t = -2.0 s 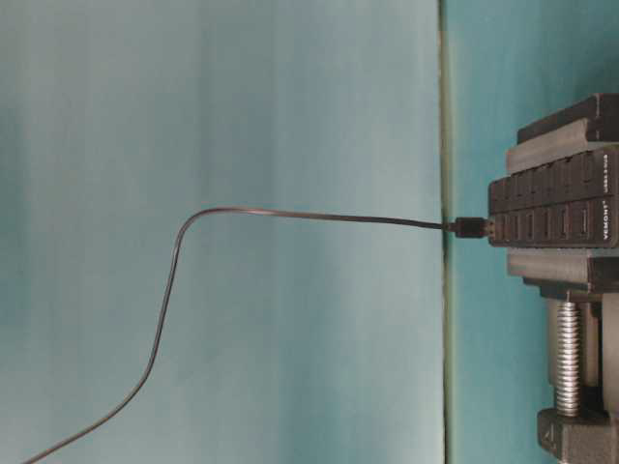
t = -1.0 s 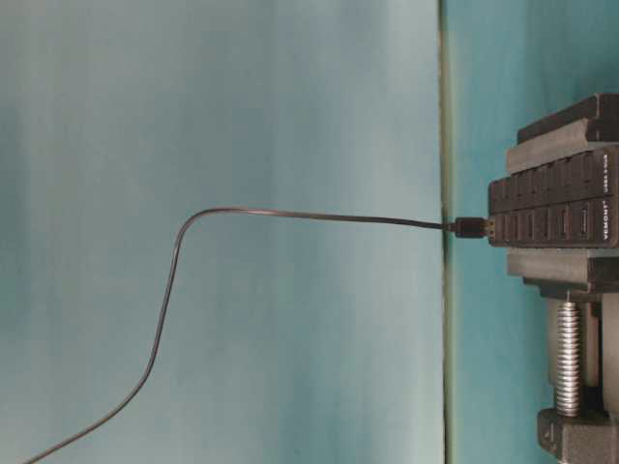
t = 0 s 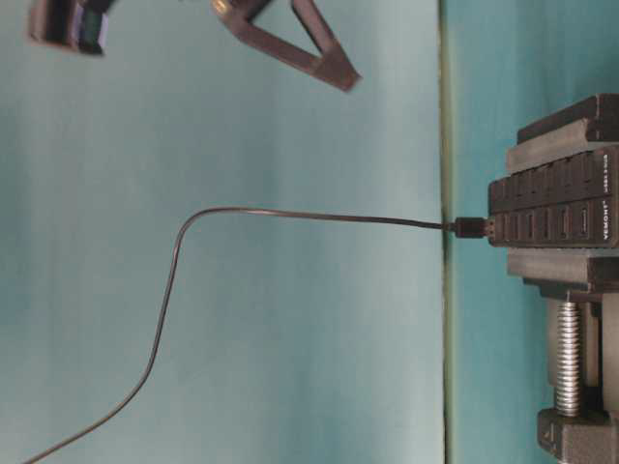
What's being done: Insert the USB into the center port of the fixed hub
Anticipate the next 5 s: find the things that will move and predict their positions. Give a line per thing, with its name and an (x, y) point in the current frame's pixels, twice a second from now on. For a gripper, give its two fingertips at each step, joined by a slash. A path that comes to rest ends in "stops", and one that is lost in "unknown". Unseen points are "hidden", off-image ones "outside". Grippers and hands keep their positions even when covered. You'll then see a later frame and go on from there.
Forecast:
black USB plug with cable: (472, 228) (472, 228) (472, 228) (472, 228) (472, 228) (472, 228) (472, 228) (472, 228) (472, 229) (461, 233) (425, 230)
robot's right gripper: (348, 85)/(348, 85) (395, 146)/(395, 146) (424, 168)/(424, 168) (439, 189)/(438, 189) (454, 213)/(412, 209) (468, 237)/(428, 230) (468, 244)/(433, 237) (464, 241)/(448, 238) (457, 243)/(451, 242) (443, 248)/(437, 247) (411, 242)/(406, 241)

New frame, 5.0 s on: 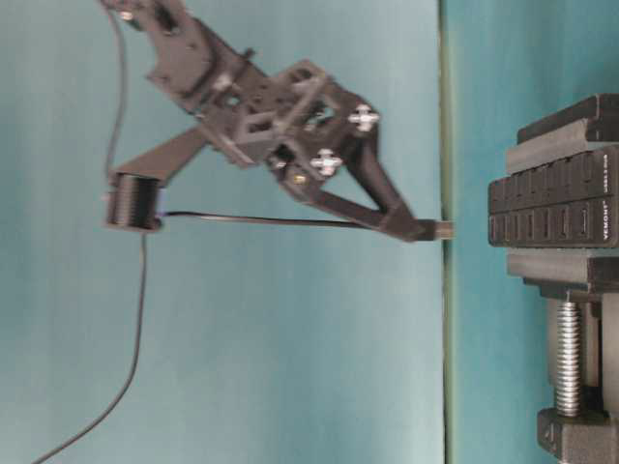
black USB plug with cable: (425, 230) (386, 237) (381, 244) (408, 243) (444, 236) (480, 228) (501, 225) (502, 225) (506, 224) (511, 224) (514, 225)
robot's right gripper: (410, 242)/(405, 241) (360, 245)/(356, 244) (351, 254)/(348, 252) (410, 257)/(406, 256) (467, 248)/(462, 247) (474, 246)/(468, 245) (484, 239)/(478, 239) (486, 239)/(480, 238) (495, 230)/(488, 230) (503, 231)/(497, 231) (511, 225)/(505, 225)

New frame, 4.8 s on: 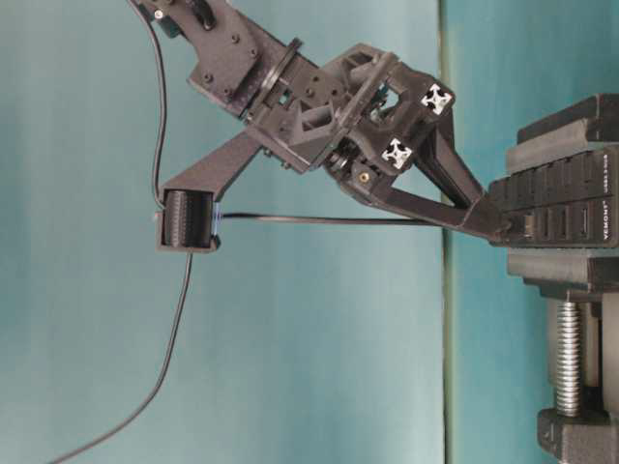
robot's right gripper: (507, 229)/(501, 229) (523, 224)/(516, 224) (529, 222)/(522, 222) (528, 224)/(520, 224) (548, 215)/(509, 215) (535, 227)/(491, 225) (474, 214)/(439, 213) (432, 151)/(402, 159) (409, 96)/(383, 111) (396, 89)/(371, 105) (396, 89)/(370, 107)

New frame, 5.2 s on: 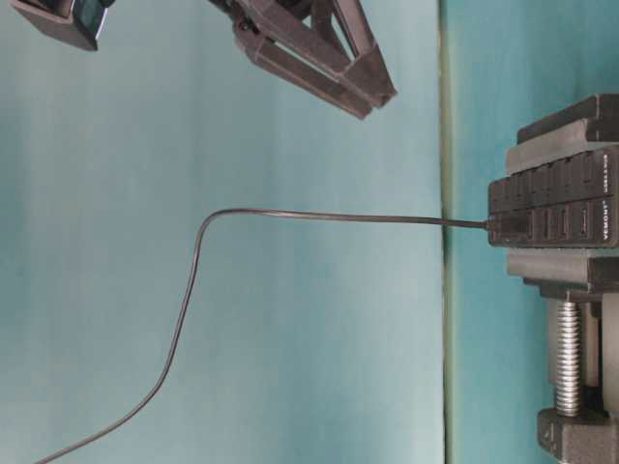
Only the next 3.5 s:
robot's right gripper: (392, 96)/(366, 113) (429, 128)/(398, 142) stops

